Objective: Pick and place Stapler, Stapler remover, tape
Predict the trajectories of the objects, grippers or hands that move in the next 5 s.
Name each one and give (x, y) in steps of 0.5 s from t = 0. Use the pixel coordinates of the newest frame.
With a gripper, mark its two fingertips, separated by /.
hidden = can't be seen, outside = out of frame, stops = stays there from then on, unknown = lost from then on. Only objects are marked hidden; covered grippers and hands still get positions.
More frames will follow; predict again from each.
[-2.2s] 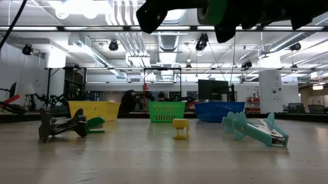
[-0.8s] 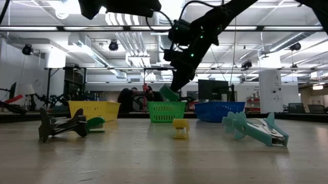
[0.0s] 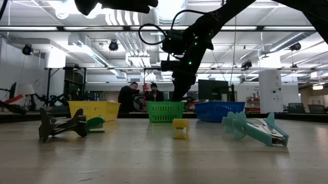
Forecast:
robot's left gripper: (148, 9)/(156, 2) (147, 9)/(155, 3) (139, 21)/(144, 14) (31, 81)/(29, 77) outside outside outside outside outside outside outside
robot's right gripper: (173, 104)/(174, 103) (174, 77)/(175, 79) (199, 58)/(194, 66) (223, 39)/(214, 50) (217, 36)/(209, 48) (212, 43)/(205, 54) (211, 41)/(204, 52) (212, 43)/(204, 53) (212, 43)/(205, 54) (212, 43)/(204, 53) (214, 47)/(206, 57)

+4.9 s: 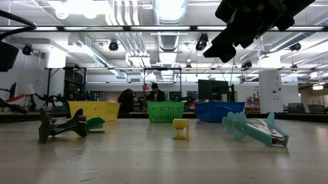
red tape roll: hidden (83, 50) (125, 53) (151, 72) (169, 91) (166, 95) (164, 96) (162, 97) (161, 107) stops
robot's left gripper: outside (79, 59)/(81, 57) (134, 49)/(137, 48) (158, 68)/(161, 67) (174, 87)/(178, 86) (170, 90)/(175, 90) (163, 92)/(175, 91) (159, 90)/(172, 89) (160, 80)/(173, 77) (141, 93)/(149, 91) (107, 103)/(109, 101)
robot's right gripper: (213, 45)/(205, 55) (212, 45)/(205, 55) (214, 47)/(207, 58) (220, 55)/(212, 65) stops

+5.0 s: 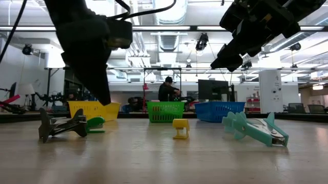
green stapler: (93, 125) (93, 125) (93, 125) (93, 125) (93, 125) (93, 125) (94, 124) (94, 123) (77, 124) (73, 124) (74, 124)
black staple remover: (63, 125) (63, 125) (63, 125) (63, 125) (63, 125) (63, 125) (63, 125) (63, 125) (63, 125) (37, 127) (37, 127)
robot's left gripper: (107, 103)/(109, 101) (96, 114)/(99, 115) (94, 122)/(97, 124) (97, 122)/(101, 122) (98, 121)/(102, 122) (100, 121)/(103, 121) (104, 118)/(106, 119) (108, 117)/(108, 117) (110, 113)/(112, 113) (73, 109)/(76, 101) (63, 122)/(77, 119)
robot's right gripper: (220, 56)/(212, 66) (220, 55)/(212, 65) (219, 55)/(211, 65) (219, 55)/(211, 65) (219, 55)/(211, 65) (219, 55)/(211, 65) (220, 56)/(212, 66) (229, 68)/(221, 77) stops

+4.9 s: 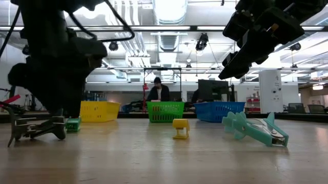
green stapler: (73, 124) (76, 125) (86, 122) (121, 108) (172, 66) (193, 40) (199, 29) (201, 21) stops
robot's left gripper: (63, 119)/(77, 116) (67, 130)/(81, 128) (72, 130)/(78, 130) (109, 115)/(115, 114) (174, 60)/(179, 55) (189, 35)/(194, 30) (193, 27)/(197, 21) (195, 22)/(199, 16) stops
robot's right gripper: (229, 68)/(221, 77) (229, 68)/(221, 77) (231, 71)/(223, 80) (226, 65)/(217, 74) (227, 52)/(216, 64) (225, 32)/(212, 46) (221, 25)/(206, 44) (216, 17)/(202, 37) (210, 18)/(198, 35) (209, 17)/(199, 32) (207, 20)/(200, 29)

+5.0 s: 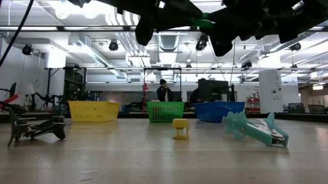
green stapler: (201, 20) (201, 19) (202, 20) (203, 31) (203, 65) (218, 85) (223, 90) (223, 92) (222, 95) hidden hidden
robot's left gripper: (195, 21)/(200, 15) (196, 21)/(200, 15) (194, 23)/(200, 15) (185, 29)/(198, 15) (181, 17)/(195, 4) (182, 18)/(195, 5) (181, 19)/(195, 6) (181, 20)/(195, 7) (181, 20)/(195, 7) (181, 21)/(195, 9) (193, 28)/(205, 8)
robot's right gripper: (207, 20)/(200, 29) (205, 23)/(202, 27) (205, 23)/(202, 27) (203, 33)/(201, 36) (200, 66)/(200, 69) (219, 89)/(221, 90) (223, 93)/(225, 93) (221, 96)/(223, 96) (223, 98)/(224, 98) (222, 98)/(225, 99) (212, 83)/(213, 88)

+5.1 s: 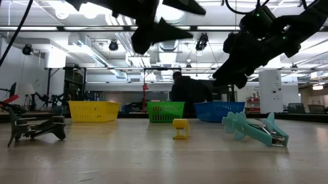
small yellow stapler: (181, 129) (181, 129) (181, 129) (181, 128) (180, 125) (180, 121) (192, 105) (213, 80) (235, 55) (243, 44) (243, 44)
robot's left gripper: (192, 35)/(204, 13) (177, 70)/(198, 38) (170, 116)/(201, 110) (164, 123)/(192, 122) (170, 125)/(185, 125) (173, 124)/(183, 124) (182, 103)/(191, 103) (215, 71)/(224, 68) (232, 48)/(241, 44) (235, 44)/(244, 40) (235, 43)/(244, 39)
robot's right gripper: (213, 78)/(212, 85) (219, 63)/(215, 72) (218, 54)/(215, 64) (219, 54)/(215, 62) (219, 54)/(215, 62) (219, 55)/(216, 62) (233, 58)/(226, 64) (250, 42)/(236, 51) (251, 42)/(234, 52) (251, 42)/(235, 52) (249, 44)/(241, 49)

